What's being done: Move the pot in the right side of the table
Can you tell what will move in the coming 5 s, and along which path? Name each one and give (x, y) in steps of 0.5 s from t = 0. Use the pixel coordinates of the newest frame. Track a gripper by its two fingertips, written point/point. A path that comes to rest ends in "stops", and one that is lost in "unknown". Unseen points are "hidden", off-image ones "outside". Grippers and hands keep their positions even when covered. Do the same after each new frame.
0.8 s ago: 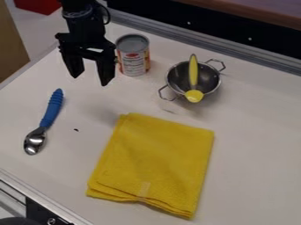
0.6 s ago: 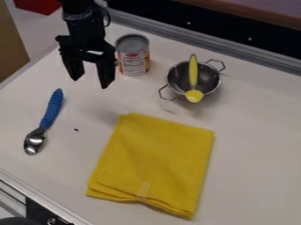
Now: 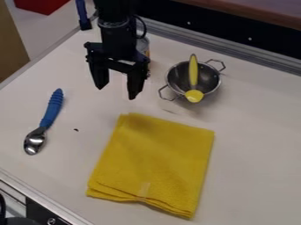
small steel pot: (193, 81) (193, 81) (193, 81) (193, 81) (193, 81) (193, 81) (193, 81) (194, 81) (198, 81) (203, 87) (215, 94)
yellow and grey spoon: (194, 80) (194, 80) (194, 80) (194, 80) (194, 80) (194, 80) (194, 80) (194, 81) (199, 81) (204, 86) (217, 94)
black robot gripper: (100, 89)/(132, 99) (109, 85)/(142, 95) (112, 74)/(145, 78) (119, 67)/(150, 67) (130, 73)/(161, 72) (143, 81)/(172, 81) (152, 87)/(179, 87) (162, 87)/(176, 87) (173, 83)/(178, 84) (178, 89)/(182, 90) (190, 95)/(195, 96)

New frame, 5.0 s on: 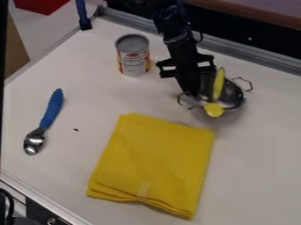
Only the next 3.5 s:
small steel pot: (215, 94) (237, 111) (259, 128) (266, 138) (258, 133) (251, 128) (248, 127) (245, 126)
yellow and grey spoon: (217, 94) (238, 112) (259, 130) (265, 140) (257, 134) (250, 129) (247, 128) (245, 128)
black robot gripper: (190, 95)/(195, 96) (210, 110)/(215, 110) (231, 124)/(236, 125) (237, 133)/(242, 134) (229, 128)/(234, 129) (219, 123)/(227, 124) (204, 115)/(226, 118) (192, 109)/(225, 113)

